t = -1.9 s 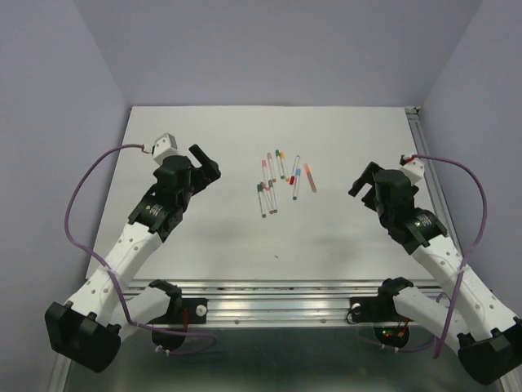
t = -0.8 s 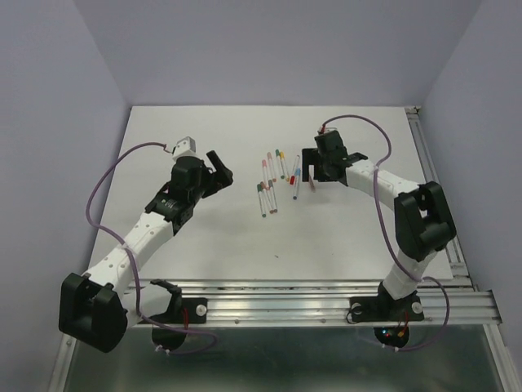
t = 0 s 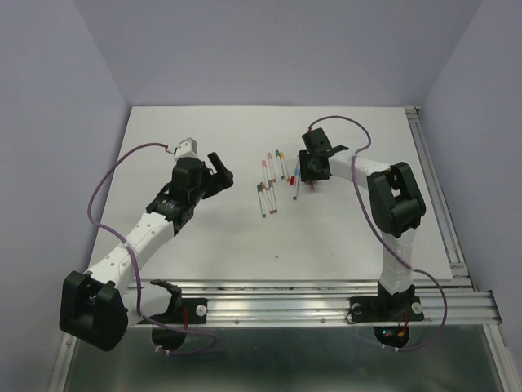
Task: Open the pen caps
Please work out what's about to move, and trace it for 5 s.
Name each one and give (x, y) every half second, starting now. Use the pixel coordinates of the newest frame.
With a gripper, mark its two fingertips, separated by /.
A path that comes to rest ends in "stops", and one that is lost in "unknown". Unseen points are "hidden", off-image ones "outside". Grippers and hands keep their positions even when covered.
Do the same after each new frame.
orange pen body: (311, 179) (312, 179) (317, 203) (295, 205) (281, 207) (278, 209) (277, 207) (280, 232) (303, 208) (334, 174) (340, 172)
orange pen cap: hidden hidden (315, 191) (292, 193) (277, 194) (275, 195) (273, 194) (230, 154) hidden (201, 155) hidden
robot's left gripper: (208, 183)/(231, 174) (207, 184)/(230, 174) (221, 185)/(243, 177) (263, 194)/(283, 190) (272, 188)/(284, 186) (278, 186)/(280, 186) (276, 185)/(278, 184) (266, 166)/(269, 165) (210, 128)/(212, 127) (201, 155)/(204, 155) (194, 151)/(208, 150)
robot's right gripper: (306, 179)/(317, 178) (310, 179)/(312, 179) (316, 201)/(317, 201) (283, 207)/(285, 206) (276, 204)/(278, 204) (274, 207)/(275, 206) (268, 208)/(270, 207) (269, 212)/(271, 212) (289, 215)/(292, 215) (337, 176)/(340, 177) (338, 173)/(345, 175)

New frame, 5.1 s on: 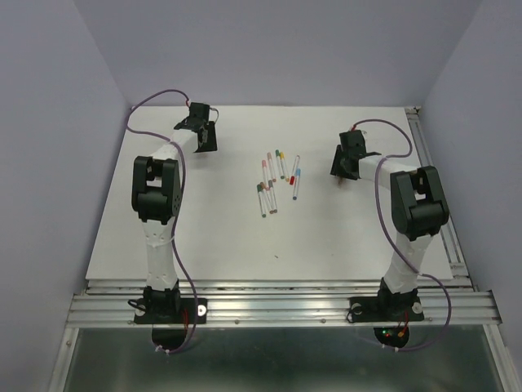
white marker body with blue end: (296, 185) (296, 185) (296, 185) (296, 185) (298, 185) (298, 185) (299, 185) (305, 199) (292, 205) (284, 201) (281, 198)
blue marker cap: (298, 172) (298, 172) hidden hidden hidden hidden hidden hidden (285, 190) (279, 186) hidden
robot's left gripper: (193, 151)/(210, 150) (191, 152)/(215, 150) (178, 144)/(203, 137) (179, 161)/(203, 152) (178, 162)/(203, 153) (176, 161)/(201, 151) (175, 160)/(199, 149) (195, 160)/(218, 152) (260, 182)/(280, 180) (272, 179)/(285, 177) (280, 176)/(282, 175)
robot's right gripper: (336, 172)/(347, 175) (332, 166)/(356, 170) (297, 165)/(323, 165) (294, 188)/(319, 188) (296, 188)/(310, 188) (295, 184)/(306, 185) (297, 180)/(302, 180) (307, 192)/(308, 192) (286, 197)/(286, 197) (276, 191)/(276, 191) (275, 188)/(276, 188)

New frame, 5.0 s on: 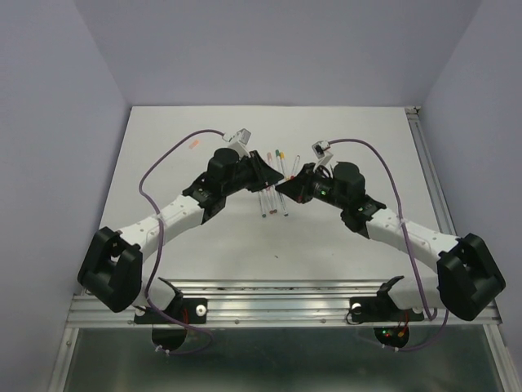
white marker body with blue end: (281, 198) (281, 196) (279, 232) (294, 220) (314, 188) (323, 176) stops
robot's left gripper: (280, 176)/(282, 175) (279, 174)/(281, 173) (261, 159)/(263, 158) (209, 132)/(211, 131) (202, 152)/(205, 151) (198, 153)/(200, 153) (191, 156)/(210, 154) (190, 143)/(212, 140) (189, 143)/(213, 137) (192, 153)/(215, 145) (191, 155)/(215, 148)
robot's right gripper: (275, 188)/(276, 188) (269, 197)/(276, 194) (269, 213)/(270, 213) (278, 228)/(280, 228) (314, 184)/(317, 185) (320, 174)/(322, 175) (323, 175)/(327, 175) (320, 173)/(332, 175) (304, 154)/(329, 160) (288, 148)/(312, 153) (292, 159)/(308, 163)

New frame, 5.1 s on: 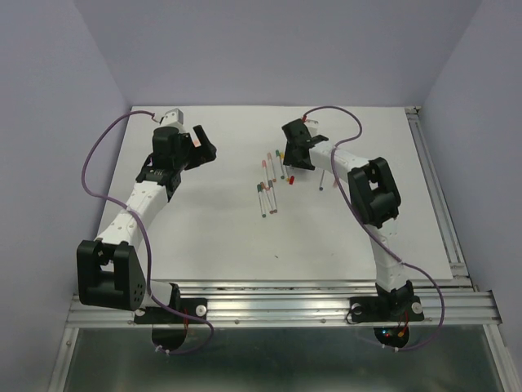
white marker body with red tip: (295, 168) (298, 170) (301, 177) (292, 176) (292, 179) (294, 178) (297, 180) (297, 177) (309, 157) (310, 162) (313, 174)
red marker cap: (292, 180) (294, 182) (298, 190) (290, 191) hidden (291, 193) (292, 194) (285, 206) (272, 239) hidden hidden
robot's left gripper: (191, 155)/(214, 148) (191, 157)/(214, 150) (230, 173)/(250, 172) (285, 199)/(301, 204) (293, 199)/(303, 202) (295, 201)/(295, 202) (300, 201)/(302, 202) (294, 209)/(296, 210) (275, 250)/(277, 250) (251, 191)/(253, 190) (221, 170)/(223, 169)
robot's right gripper: (292, 163)/(307, 166) (297, 167)/(302, 168) (302, 175)/(304, 175) (288, 176)/(290, 177) (290, 176)/(292, 177) (293, 175)/(294, 176) (286, 178)/(292, 182) (284, 187)/(287, 188) (309, 155)/(312, 156) (309, 167)/(312, 169) (309, 180)/(312, 181)

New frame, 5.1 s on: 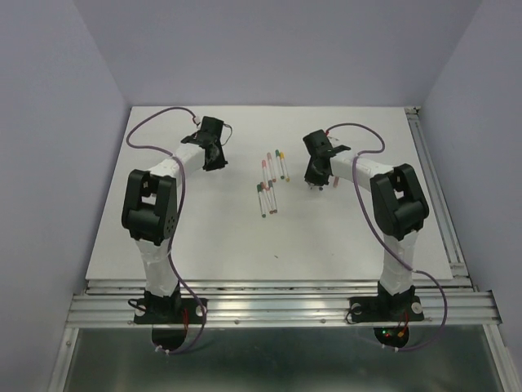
white marker body with yellow end: (285, 167) (285, 167) (285, 167) (285, 167) (285, 167) (285, 167) (285, 167) (285, 167) (288, 168) (292, 169) (287, 179)
robot's left gripper: (216, 168)/(219, 167) (204, 165)/(207, 164) (202, 166)/(205, 166) (198, 167)/(211, 165) (199, 162)/(219, 156) (198, 162)/(218, 155) (198, 163)/(219, 156) (199, 163)/(219, 157) (200, 163)/(220, 157) (201, 163)/(221, 157) (225, 164)/(243, 159)
robot's right gripper: (311, 182)/(314, 183) (311, 183)/(317, 185) (313, 182)/(320, 185) (314, 161)/(338, 172) (309, 159)/(334, 167) (280, 159)/(306, 159) (286, 165)/(310, 164) (285, 168)/(309, 167) (285, 169)/(297, 169) (292, 169)/(294, 169) (291, 166)/(293, 166)

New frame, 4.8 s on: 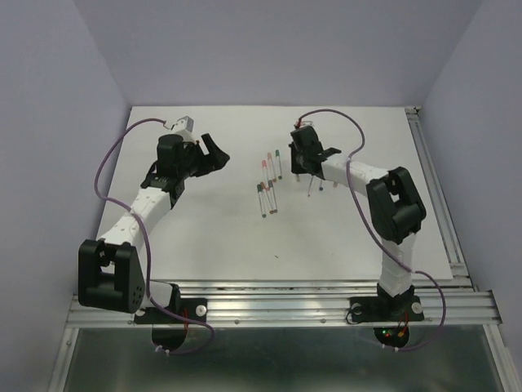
white marker body with yellow end: (296, 167) (273, 198) (268, 200) (266, 196) (266, 195) (265, 195) (267, 217) (274, 237) (313, 202) (332, 189) (339, 182)
yellow marker cap: hidden (260, 189) (262, 185) hidden hidden hidden hidden hidden hidden hidden (197, 156)
robot's left gripper: (210, 162)/(229, 156) (248, 169)/(266, 165) (253, 172)/(270, 167) (259, 175)/(267, 172) (262, 175)/(265, 174) (262, 173)/(265, 173) (261, 169)/(264, 168) (223, 134)/(225, 133) (208, 158)/(211, 157) (201, 142)/(204, 141) (196, 150)/(199, 149)
robot's right gripper: (295, 167)/(297, 167) (270, 199)/(272, 199) (265, 197)/(267, 197) (264, 191)/(266, 191) (263, 192)/(265, 191) (258, 194)/(269, 192) (256, 195)/(259, 194) (262, 245)/(263, 244) (309, 203)/(312, 204) (330, 188)/(333, 189) (339, 181)/(342, 182)

